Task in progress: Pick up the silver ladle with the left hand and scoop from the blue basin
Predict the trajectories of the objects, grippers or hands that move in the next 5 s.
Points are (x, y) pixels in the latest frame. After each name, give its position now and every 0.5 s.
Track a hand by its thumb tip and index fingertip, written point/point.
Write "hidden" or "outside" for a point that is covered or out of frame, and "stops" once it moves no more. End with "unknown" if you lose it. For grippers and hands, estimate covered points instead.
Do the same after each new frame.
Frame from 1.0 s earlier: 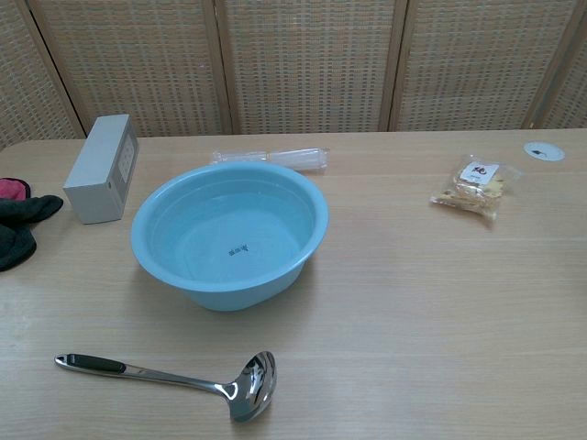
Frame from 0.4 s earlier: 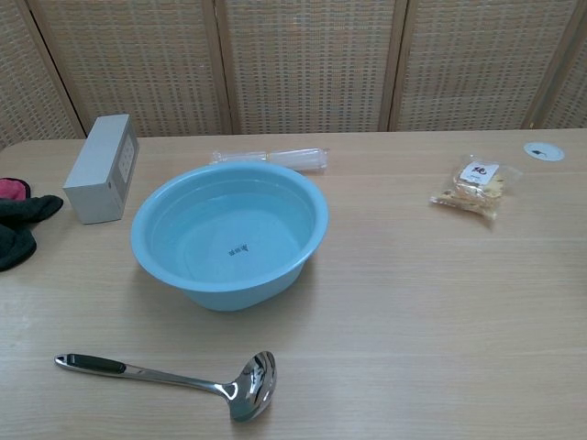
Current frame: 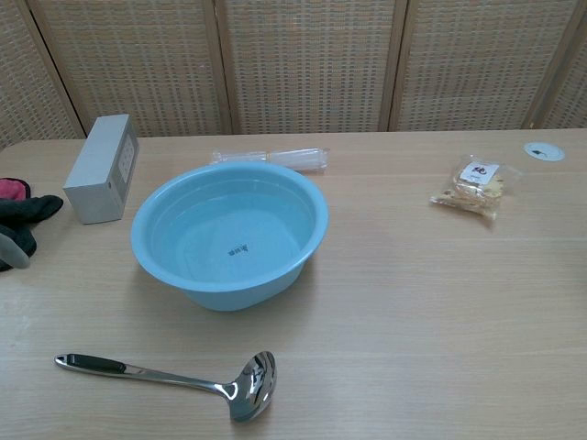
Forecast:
silver ladle with black handle: (178, 381) (178, 381) (178, 381) (178, 381) (178, 381) (160, 412) (151, 387) (140, 358) (145, 275) (164, 180) (186, 170)
left robot hand: (0, 325)/(26, 264) (46, 377)/(94, 322) (88, 370)/(114, 343) (111, 375)/(133, 355) (116, 382)/(137, 362) (116, 378)/(131, 367) (106, 359)/(119, 349) (91, 326)/(106, 314) (98, 241)/(113, 229) (119, 152)/(132, 146) (144, 144)/(155, 140)

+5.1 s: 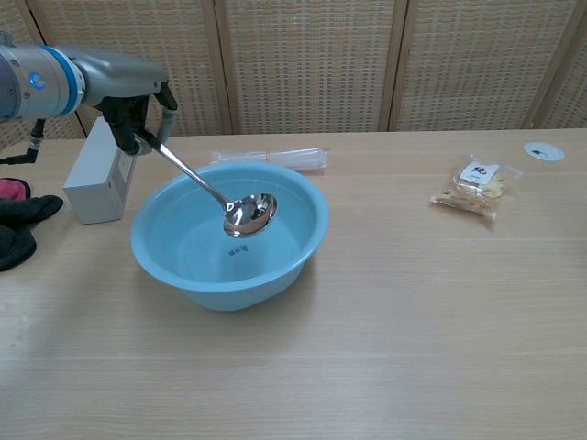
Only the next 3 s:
silver ladle with black handle: (191, 172) (202, 195) (206, 208) (207, 203) (200, 183) (181, 158) (175, 147)
left robot hand: (150, 147)/(160, 143) (162, 166)/(172, 162) (165, 182)/(174, 176) (165, 179)/(175, 174) (158, 157)/(167, 153) (138, 129)/(147, 126) (131, 115)/(141, 113)

